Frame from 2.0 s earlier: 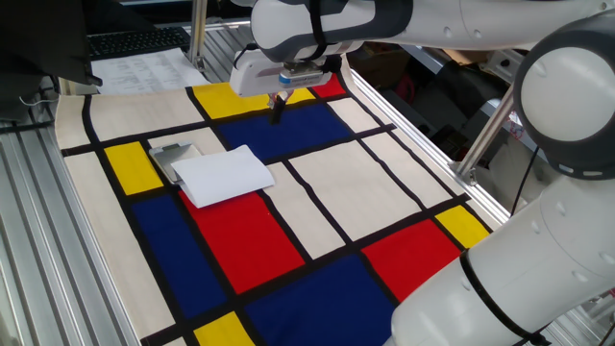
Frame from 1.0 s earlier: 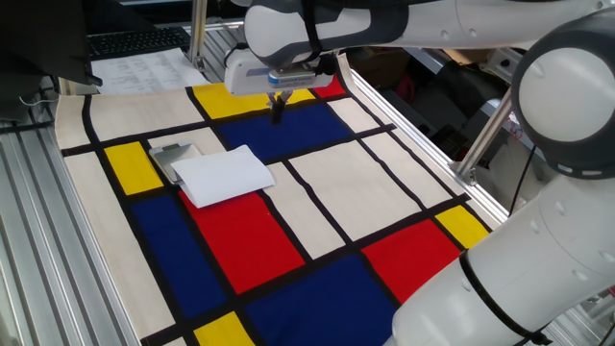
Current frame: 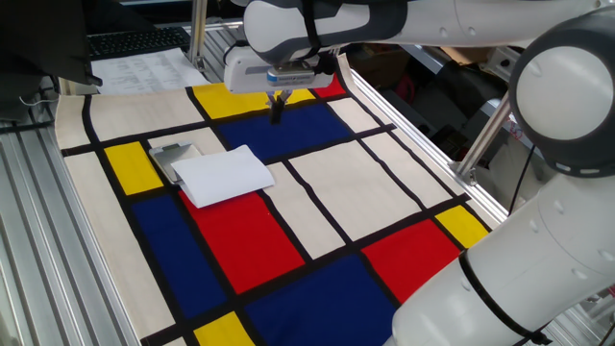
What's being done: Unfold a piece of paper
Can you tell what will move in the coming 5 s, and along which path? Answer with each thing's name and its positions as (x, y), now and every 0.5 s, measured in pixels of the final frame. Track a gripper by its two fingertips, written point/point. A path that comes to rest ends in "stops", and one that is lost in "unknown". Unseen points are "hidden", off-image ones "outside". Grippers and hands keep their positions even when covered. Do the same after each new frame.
gripper: (274, 123)/(274, 123) (273, 127)/(273, 127) (272, 128)/(272, 128) (272, 130)/(272, 130) (272, 135)/(272, 135) (272, 137)/(272, 137) (269, 138)/(269, 138) (268, 138)/(268, 138) (272, 145)/(272, 145) stops

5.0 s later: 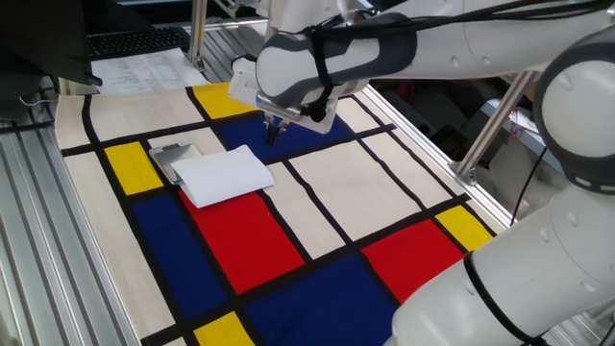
gripper: (270, 144)/(270, 144) (268, 144)/(268, 144) (257, 135)/(257, 135) (250, 130)/(250, 130) (244, 123)/(244, 123) (245, 121)/(245, 121) (244, 122)/(244, 122) (243, 120)/(243, 120) (235, 118)/(235, 118) (230, 120)/(230, 120) (227, 119)/(227, 119)

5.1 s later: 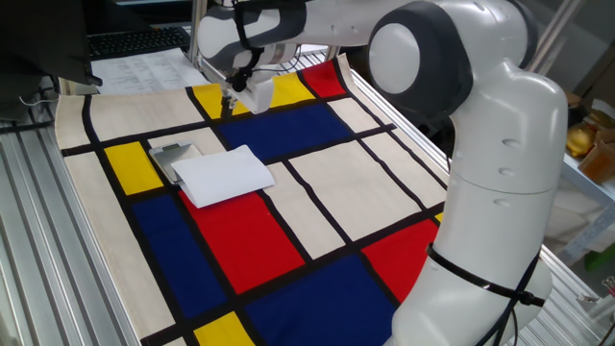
gripper: (226, 119)/(226, 119) (223, 119)/(223, 119) (223, 119)/(223, 119) (223, 119)/(223, 119) (223, 120)/(223, 120) (222, 120)/(222, 120) (224, 123)/(224, 123) (227, 128)/(227, 128) (227, 130)/(227, 130) (228, 131)/(228, 131) (226, 135)/(226, 135)

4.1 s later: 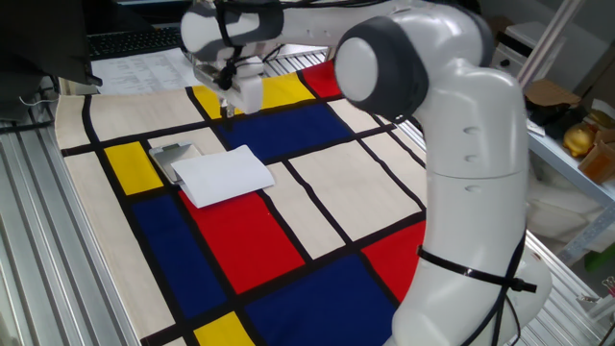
gripper: (227, 130)/(227, 130) (228, 131)/(228, 131) (225, 135)/(225, 135) (223, 141)/(223, 141) (223, 145)/(223, 145) (223, 145)/(223, 145) (223, 145)/(223, 145) (231, 154)/(211, 142) (226, 163)/(209, 149) (227, 159)/(211, 146) (229, 159)/(213, 147)

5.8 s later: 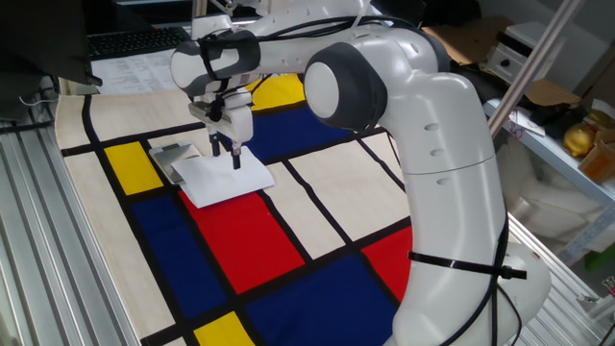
gripper: (236, 167)/(218, 156) (236, 168)/(218, 156) (232, 153)/(214, 143) (232, 157)/(214, 147) stops

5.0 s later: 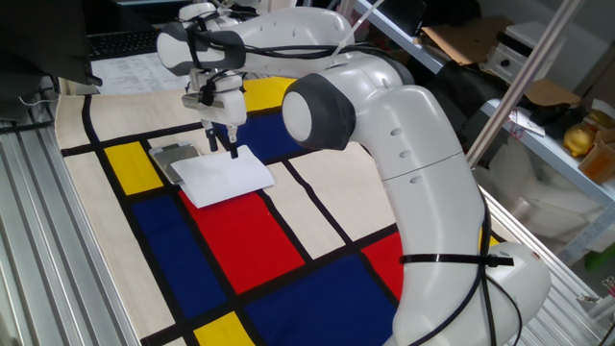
gripper: (234, 157)/(216, 151) (237, 153)/(219, 148) (246, 148)/(230, 141) (252, 148)/(237, 140) (253, 151)/(238, 143) (253, 149)/(237, 141) (254, 151)/(238, 143) (257, 157)/(241, 149) (260, 156)/(243, 147) stops

